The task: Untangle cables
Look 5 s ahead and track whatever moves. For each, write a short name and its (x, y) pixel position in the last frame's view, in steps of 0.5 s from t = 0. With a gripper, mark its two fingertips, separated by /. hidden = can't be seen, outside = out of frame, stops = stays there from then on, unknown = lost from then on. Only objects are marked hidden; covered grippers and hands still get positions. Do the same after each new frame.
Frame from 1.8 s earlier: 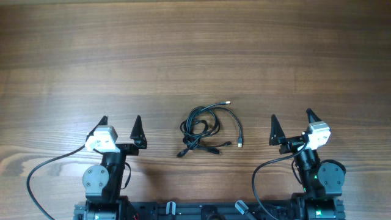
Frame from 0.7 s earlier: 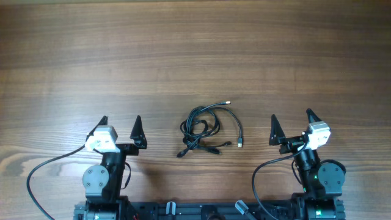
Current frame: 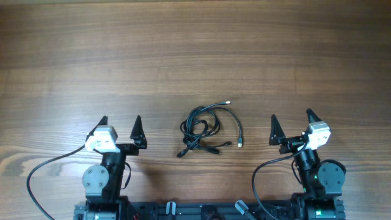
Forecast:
robot's left gripper: (107, 116)/(138, 116) (107, 116)/(138, 116) (108, 115)/(139, 116) (108, 118)/(141, 121) (115, 102)/(147, 104) (131, 105)/(159, 105) (152, 114)/(178, 116) (167, 117)/(191, 121) (166, 119)/(190, 125) (171, 119)/(195, 129) (175, 117)/(199, 127)
robot's right gripper: (274, 115)/(306, 110) (274, 115)/(306, 110) (274, 115)/(306, 110) (274, 115)/(306, 110) (274, 115)/(306, 110) (274, 115)/(306, 110) (277, 113)/(299, 113) (278, 112)/(295, 114) stops

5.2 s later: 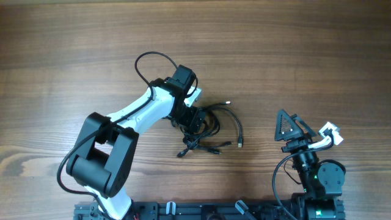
tangled black cables: (206, 129) (201, 128) (192, 116) (192, 113) (206, 96) (222, 85) (234, 80) (232, 73) (219, 64) (236, 75) (237, 74)
robot's left gripper: (175, 117)/(199, 127) (163, 113)/(187, 123) (176, 112)/(176, 112) (175, 112)/(176, 112) (189, 84)/(190, 84) (214, 71)/(215, 72) (220, 57)/(221, 57) (219, 58)/(219, 59) (193, 49)/(194, 49) (215, 60)/(215, 60) (215, 56)/(215, 57)
robot's right gripper: (280, 111)/(292, 115) (276, 111)/(288, 119) (276, 111)/(288, 120) (268, 115)/(278, 116) (260, 122)/(268, 114) (253, 108)/(255, 104) (250, 99)/(246, 97) (248, 82)/(243, 86) (227, 80)/(234, 91) (224, 73)/(233, 79) (230, 76)/(239, 84)

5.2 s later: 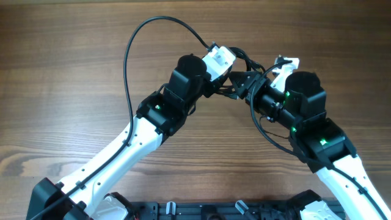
tangled black cables: (238, 74) (240, 76) (241, 75) (242, 74) (242, 75) (242, 75) (237, 72) (227, 67) (218, 55) (224, 60) (237, 67)
robot's left gripper: (217, 57)/(217, 57) (221, 60)/(221, 60) (222, 60)/(223, 60) (225, 60)/(226, 60) (226, 60)/(227, 61) (226, 62)/(226, 62) (218, 58)/(219, 58) (208, 49)/(209, 49) (189, 37)/(190, 37) (203, 43)/(203, 43) (215, 49)/(215, 49)
robot's right gripper: (231, 74)/(239, 82) (232, 72)/(240, 80) (235, 67)/(240, 74) (234, 71)/(238, 75) (235, 74)/(238, 77) (238, 74)/(238, 75) (228, 79)/(228, 79) (221, 89)/(221, 89) (225, 109)/(226, 109) (222, 77)/(228, 79) (225, 74)/(231, 75)

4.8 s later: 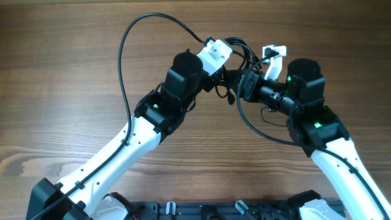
robot's left gripper: (215, 48)/(215, 49) (218, 52)/(218, 52) (221, 54)/(221, 54) (220, 54)/(220, 54) (217, 52)/(218, 52) (218, 54)/(218, 54) (214, 58)/(215, 58) (214, 59)/(214, 59) (218, 57)/(218, 57) stops
robot's right gripper: (225, 73)/(232, 75) (225, 72)/(231, 73) (226, 72)/(230, 72) (223, 76)/(227, 76) (221, 78)/(225, 79) (223, 77)/(223, 77) (223, 72)/(223, 72) (230, 64)/(231, 65) stops

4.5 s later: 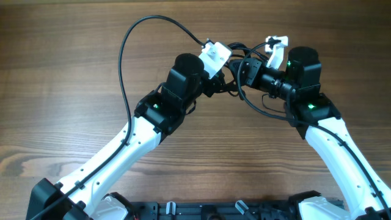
tangled black cables: (239, 70) (239, 70) (239, 71) (236, 70) (230, 68) (224, 66) (223, 62) (218, 57) (197, 42) (205, 42) (212, 43)
robot's left gripper: (218, 57)/(219, 57) (219, 58)/(219, 58) (219, 57)/(220, 57) (219, 58)/(220, 58) (208, 55)/(209, 55) (203, 51)/(203, 51) (200, 49)/(200, 49) (193, 46)/(194, 46) (175, 40)/(175, 39) (176, 40)/(176, 40) (195, 49)/(195, 48)
robot's right gripper: (230, 62)/(235, 64) (228, 64)/(232, 64) (228, 68)/(230, 68) (229, 68)/(229, 68) (220, 71)/(220, 71) (225, 65)/(225, 65) (235, 58)/(236, 66) (234, 63)/(238, 74) (230, 66)/(242, 74) (221, 64)/(240, 74) (231, 47)/(250, 59)

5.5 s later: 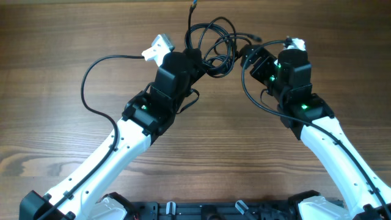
tangled black cables: (217, 46) (209, 42) (216, 46) (214, 48) (212, 49) (214, 57) (218, 66) (224, 78) (207, 75) (204, 84) (213, 94)
robot's left gripper: (196, 52)/(197, 51) (191, 49)/(191, 49) (198, 53)/(199, 53) (208, 57)/(208, 57) (198, 53)/(199, 53) (186, 46)/(186, 46) (198, 55)/(199, 55) (209, 68)/(209, 68) (191, 58)/(191, 59) (187, 69)/(187, 69) (210, 74)/(210, 75)
robot's right gripper: (248, 48)/(269, 64) (262, 53)/(284, 71) (237, 49)/(261, 56) (252, 49)/(277, 61) (266, 62)/(293, 77) (271, 63)/(298, 79) (242, 63)/(268, 70) (225, 69)/(250, 62) (222, 76)/(246, 66) (215, 85)/(232, 62) (222, 80)/(224, 77)

